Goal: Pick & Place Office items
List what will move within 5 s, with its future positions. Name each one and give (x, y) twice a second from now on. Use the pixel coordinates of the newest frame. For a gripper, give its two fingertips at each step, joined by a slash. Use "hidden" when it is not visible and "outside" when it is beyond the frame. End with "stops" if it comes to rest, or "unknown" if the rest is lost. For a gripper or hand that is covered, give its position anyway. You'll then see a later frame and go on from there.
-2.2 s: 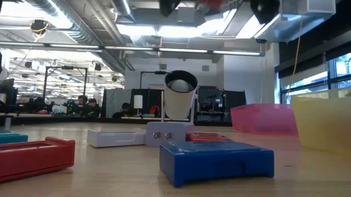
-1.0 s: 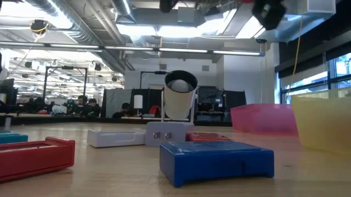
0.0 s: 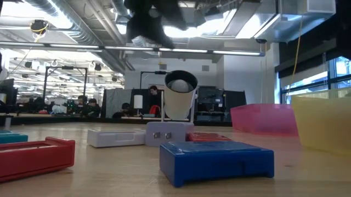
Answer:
white plug charger: (169, 135) (169, 135) (172, 135) (187, 134) (196, 133) (181, 130) (181, 130) (182, 125) (188, 103) (197, 74) (215, 21)
red plastic case: (210, 140) (210, 140) (212, 140) (222, 141) (230, 142) stops
robot's left gripper: (173, 50)/(184, 34) (162, 69)/(177, 54) (153, 114)/(178, 105) (174, 143)/(204, 131) (176, 134)/(196, 133) (181, 108)/(197, 103) (181, 107)/(197, 104) (173, 134)/(191, 138) (174, 135)/(187, 136) (212, 72)/(228, 69) (217, 21)/(232, 21)
robot's right gripper: outside outside outside outside outside outside outside outside outside (321, 5)/(313, 30) outside/(247, 25)

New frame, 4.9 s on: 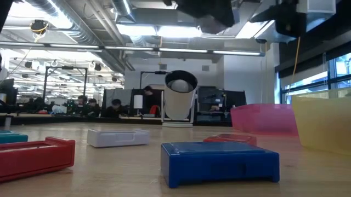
white plug charger: (214, 23) (223, 11) (229, 9) (233, 10) hidden hidden hidden hidden hidden hidden hidden
robot's left gripper: (216, 24)/(231, 25) (228, 8)/(245, 5) (229, 6)/(246, 4) (230, 9)/outside (246, 11)/outside (246, 15)/outside (247, 15)/outside (255, 14)/outside (199, 54)/(230, 19) (138, 69)/(152, 60) (136, 77)/(146, 73)
robot's right gripper: outside/(249, 23) outside/(235, 29) (225, 4)/(227, 17) (229, 8)/(231, 20) (313, 6)/(309, 22) outside outside outside outside outside/(289, 3) outside

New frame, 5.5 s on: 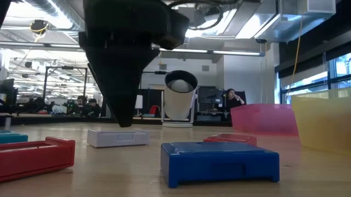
white plastic case: (118, 138) (118, 138) (117, 138) hidden hidden hidden hidden (263, 24) (285, 78) hidden hidden
robot's left gripper: (118, 117)/(126, 126) (98, 139)/(103, 151) (98, 144)/(103, 149) (166, 69)/(178, 62) (219, 1)/outside outside outside outside (219, 1)/outside (160, 28)/(173, 8) (45, 20)/(42, 6)
robot's right gripper: outside outside outside outside outside/(245, 0) outside outside (254, 12)/(256, 16) (282, 77)/(285, 78) (281, 101)/(286, 102) (278, 100)/(289, 103)

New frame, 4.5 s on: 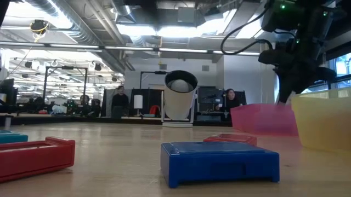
teal plastic case: (10, 139) (10, 139) (10, 139) (10, 139) (10, 139) (30, 124) (111, 68) (168, 33) (190, 25) (213, 16) (218, 25)
robot's left gripper: (160, 28)/(173, 8) (45, 20)/(42, 6) (23, 36)/outside (10, 106)/outside (16, 144)/outside (8, 148)/outside (123, 63)/(117, 65) (191, 36)/(198, 33) (204, 27)/(213, 22) (214, 22)/(223, 16) (215, 23)/(224, 17)
robot's right gripper: (281, 101)/(286, 102) (278, 100)/(289, 103) (281, 100)/(295, 105) (267, 89)/(281, 99) (265, 88)/(279, 98) (256, 81)/(270, 94) (220, 34)/(230, 57) outside/(227, 27) outside/(225, 27) (213, 1)/(218, 32) (214, 11)/(216, 24)

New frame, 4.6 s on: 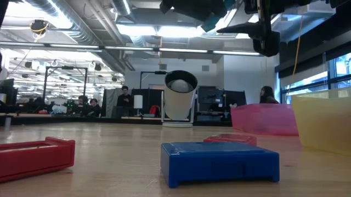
teal plastic case: (217, 15) (218, 28) (219, 41) (234, 64) (271, 96) hidden hidden hidden hidden hidden hidden
robot's left gripper: (215, 22)/(224, 16) (214, 23)/(224, 17) (212, 21)/(226, 12) (207, 23)/(223, 14) (202, 29)/(218, 20) (205, 29)/(220, 18) (208, 29)/(224, 12) (186, 40)/(201, 18) (62, 10)/outside outside outside
robot's right gripper: (212, 3)/(218, 32) (214, 14)/(216, 23) (213, 24)/(215, 31) (232, 65)/(234, 69) (276, 95)/(279, 96) (277, 105)/(282, 106) (271, 109)/(277, 109) (266, 106)/(278, 108) (259, 74)/(273, 85) (252, 45)/(262, 63) (255, 43)/(264, 61)

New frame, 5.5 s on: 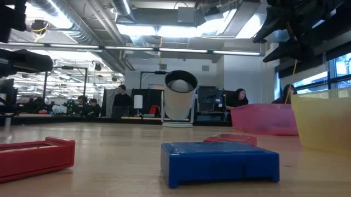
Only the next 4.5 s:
robot's left gripper: outside (34, 87)/(13, 87) (167, 2)/outside outside outside outside outside outside outside outside
robot's right gripper: (254, 43)/(264, 61) (247, 27)/(255, 49) outside outside outside outside outside outside outside outside

